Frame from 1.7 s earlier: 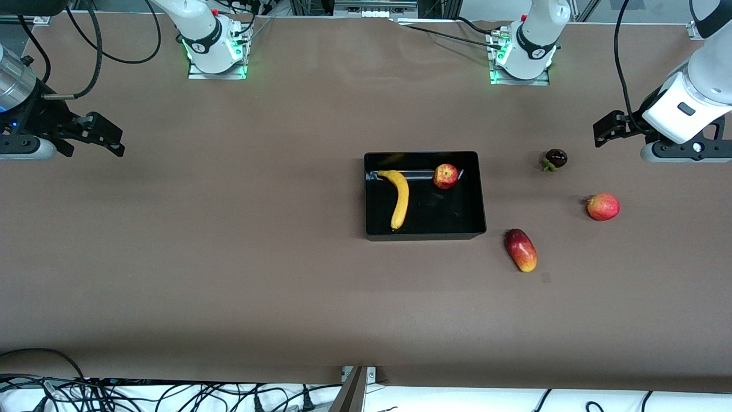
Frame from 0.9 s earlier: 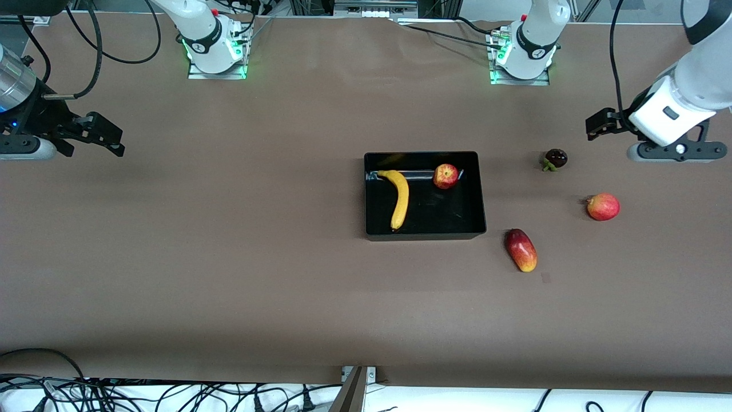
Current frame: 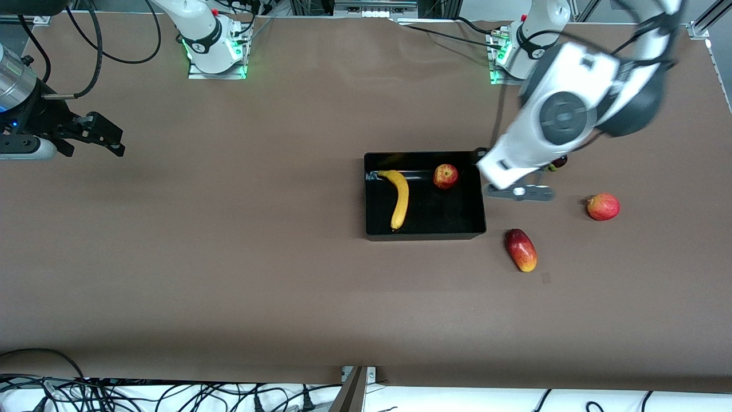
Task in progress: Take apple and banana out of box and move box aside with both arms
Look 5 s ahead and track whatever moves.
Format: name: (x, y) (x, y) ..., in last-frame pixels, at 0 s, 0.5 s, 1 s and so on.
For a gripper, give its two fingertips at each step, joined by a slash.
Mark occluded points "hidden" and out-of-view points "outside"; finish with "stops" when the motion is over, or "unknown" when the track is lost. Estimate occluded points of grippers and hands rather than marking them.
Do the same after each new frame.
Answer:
small red-yellow apple: (446, 176) (446, 176) (446, 176) (446, 176) (456, 176) hidden hidden hidden hidden (524, 185) (524, 185)
robot's left gripper: (483, 164)/(521, 166) (434, 180)/(466, 181) (428, 173)/(458, 175) (429, 175)/(455, 178) (437, 179)/(458, 181) (493, 177)/(517, 182) (517, 184)/(537, 190) (511, 182)/(537, 190) (485, 186)/(518, 193) (406, 187)/(438, 188) (386, 193)/(414, 194)

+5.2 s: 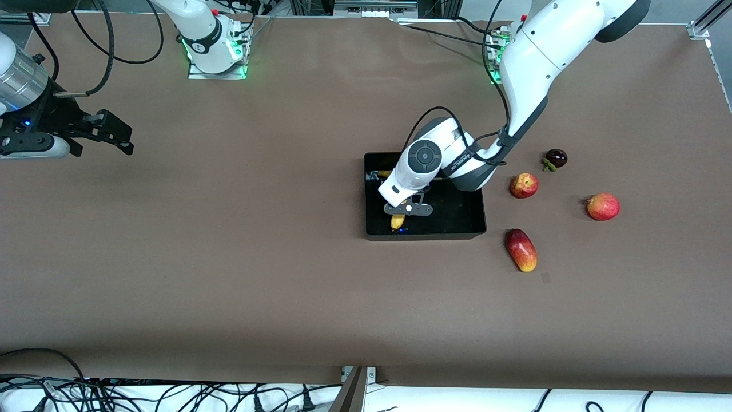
yellow banana: (399, 197) (399, 198) (425, 199) (463, 209) (507, 223) (552, 237) (568, 243) stops
robot's left gripper: (386, 191)/(410, 192) (394, 195)/(405, 194) (417, 194)/(430, 192) (495, 205)/(509, 207) (564, 227)/(577, 230) (566, 238)/(580, 243) (569, 238)/(600, 250) (591, 202)/(632, 215) (589, 170)/(635, 177) (604, 173)/(650, 175) (612, 166)/(658, 166)
robot's right gripper: (82, 152)/(129, 151) (82, 152)/(129, 151) (82, 152)/(129, 151) (83, 152)/(129, 151) (83, 152)/(129, 151) (83, 152)/(129, 151) (84, 152)/(130, 150) (94, 152)/(140, 150) (166, 170)/(206, 163) (310, 184)/(343, 175) (351, 190)/(380, 181)

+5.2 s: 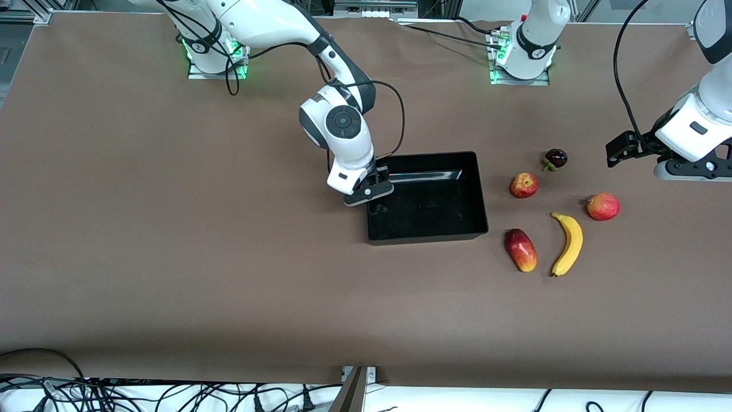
black plastic box: (424, 198) (417, 193) (351, 203) (267, 218) (195, 230) (199, 220) stops
robot's left gripper: (610, 163)/(655, 163) (607, 160)/(653, 161) (604, 159)/(649, 161) (602, 159)/(647, 161) (599, 159)/(645, 161) (598, 159)/(644, 161) (598, 159)/(644, 161) (598, 159)/(643, 161) (588, 158)/(631, 160) stops
robot's right gripper: (357, 192)/(376, 186) (361, 197)/(363, 197) (301, 220)/(303, 219) (192, 243)/(194, 243) (131, 228)/(133, 228) (142, 216)/(143, 216) (148, 211)/(149, 211) (125, 220)/(146, 219) (80, 207)/(119, 201) (59, 156)/(103, 148) (63, 136)/(107, 128)

